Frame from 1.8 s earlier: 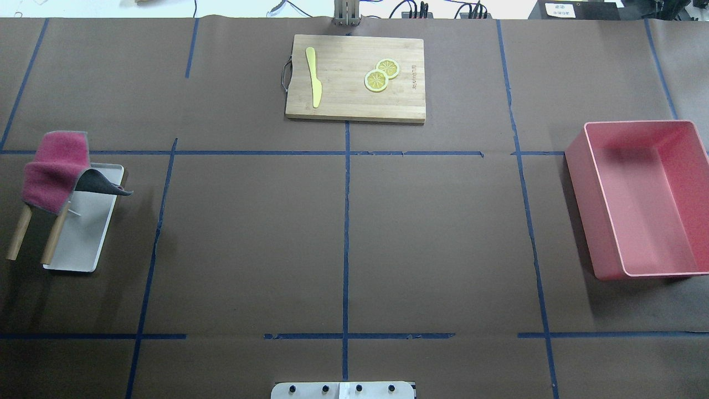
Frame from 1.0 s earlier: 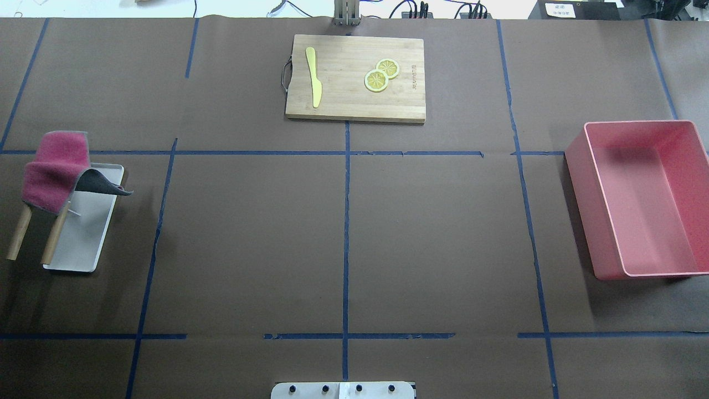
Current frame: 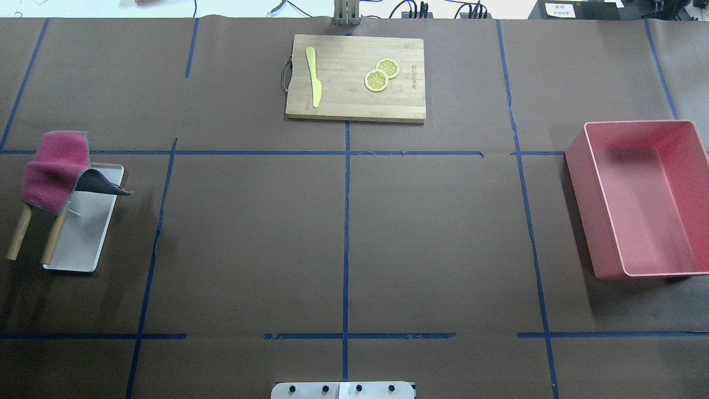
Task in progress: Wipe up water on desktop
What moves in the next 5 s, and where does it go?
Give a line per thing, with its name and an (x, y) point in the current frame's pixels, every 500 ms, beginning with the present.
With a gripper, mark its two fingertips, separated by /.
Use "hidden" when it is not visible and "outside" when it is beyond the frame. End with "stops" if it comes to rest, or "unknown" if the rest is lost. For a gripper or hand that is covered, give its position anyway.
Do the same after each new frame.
pink and grey cloth: (64, 173) (64, 173) (64, 173) (64, 173) (65, 173) (65, 171) (65, 166) (148, 156) (271, 157) (343, 175) (373, 192)
robot's left gripper: outside outside outside/(36, 144) (13, 158)/(48, 156) (24, 164)/(55, 163) (41, 164)/(45, 164) (47, 155)/(50, 155) (127, 123)/(131, 122) (256, 140)/(260, 139) (335, 161)/(338, 159) (368, 177)/(370, 175)
robot's right gripper: outside outside outside outside outside outside outside (638, 147)/(673, 141) (530, 170)/(567, 163) (428, 194)/(468, 181) (369, 224)/(412, 206)

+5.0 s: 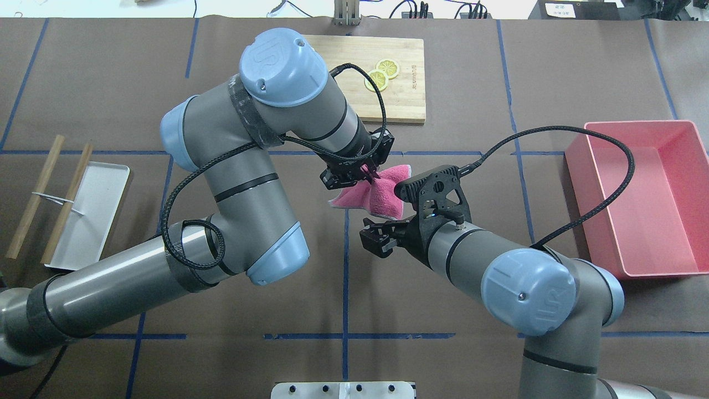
pink and grey cloth: (374, 193) (374, 204) (375, 212) (375, 211) (375, 211) (386, 211) (429, 212) (471, 212) (476, 219) (433, 234) (390, 249)
robot's left gripper: (369, 178)/(372, 176) (380, 190)/(383, 188) (387, 202)/(390, 199) (390, 204)/(393, 201) (388, 205)/(398, 197) (378, 190)/(410, 165) (341, 150)/(372, 125) (280, 127)/(312, 104) (233, 114)/(264, 97) (203, 94)/(235, 78) (189, 81)/(220, 63)
robot's right gripper: (367, 224)/(410, 206) (362, 220)/(406, 202) (365, 216)/(406, 199) (378, 210)/(395, 204) (383, 212)/(390, 209) (384, 212)/(391, 209) (418, 211)/(424, 210) (481, 202)/(488, 202) (497, 231)/(503, 231) (405, 242)/(411, 242) (407, 230)/(413, 230)

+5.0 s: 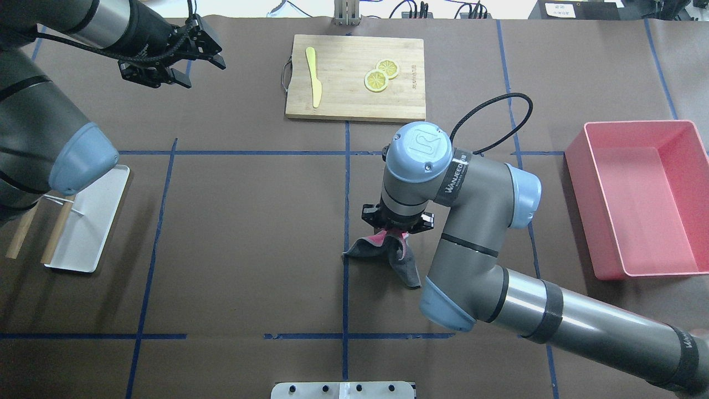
pink and grey cloth: (387, 250) (475, 237) (464, 244) (386, 246) (449, 241) (481, 247) (432, 250) (426, 246) (482, 239) (568, 208) (673, 200)
robot's left gripper: (187, 80)/(219, 63) (167, 81)/(199, 66) (115, 86)/(149, 75) (80, 86)/(115, 78) (77, 87)/(112, 79) (75, 87)/(112, 79) (69, 86)/(109, 77) (62, 85)/(108, 75) (60, 84)/(106, 73) (55, 83)/(101, 72) (51, 85)/(97, 73)
robot's right gripper: (415, 228)/(421, 229) (505, 222)/(512, 222) (458, 229)/(464, 229) (383, 232)/(389, 233) (446, 226)/(453, 226) (494, 231)/(501, 230) (423, 241)/(429, 241) (417, 233)/(423, 234) (495, 225)/(501, 225) (614, 186)/(621, 187) (691, 193)/(698, 193)

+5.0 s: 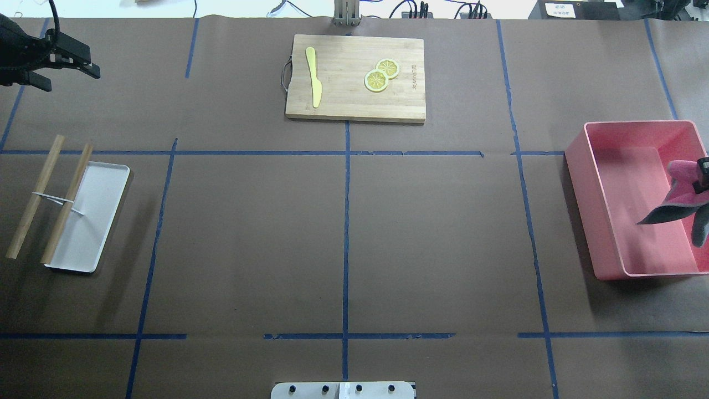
pink and grey cloth: (681, 201) (665, 203) (656, 205) stops
robot's left gripper: (51, 85)/(97, 73) (50, 84)/(95, 72) (48, 82)/(94, 71) (6, 83)/(54, 79) outside outside outside outside outside outside outside
robot's right gripper: (690, 193)/(697, 193) (660, 195)/(666, 194) (647, 193)/(679, 189) (689, 163)/outside outside outside outside outside outside outside outside

